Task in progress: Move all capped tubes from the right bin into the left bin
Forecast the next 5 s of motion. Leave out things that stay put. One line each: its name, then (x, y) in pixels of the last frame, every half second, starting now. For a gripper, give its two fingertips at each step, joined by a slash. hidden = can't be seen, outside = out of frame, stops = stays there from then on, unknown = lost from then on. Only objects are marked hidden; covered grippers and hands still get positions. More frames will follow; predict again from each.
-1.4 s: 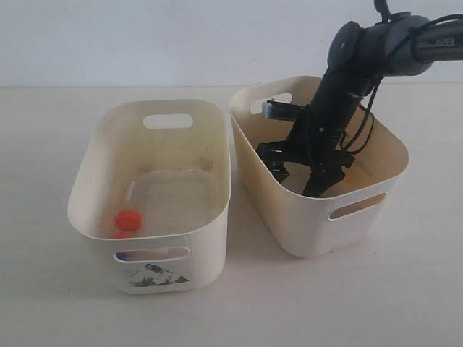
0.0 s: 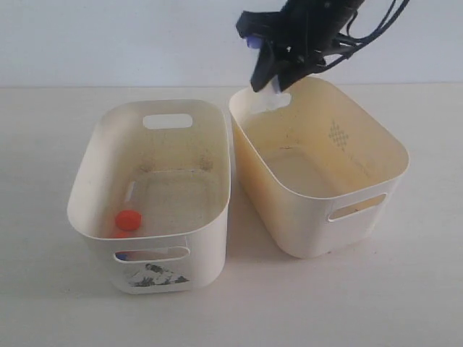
clear tube with blue cap: (265, 73) (226, 146) (186, 218) stops
robot's right gripper: (248, 88)/(269, 90) (141, 131)/(167, 125) (199, 80)/(199, 80) outside outside outside outside outside outside stops

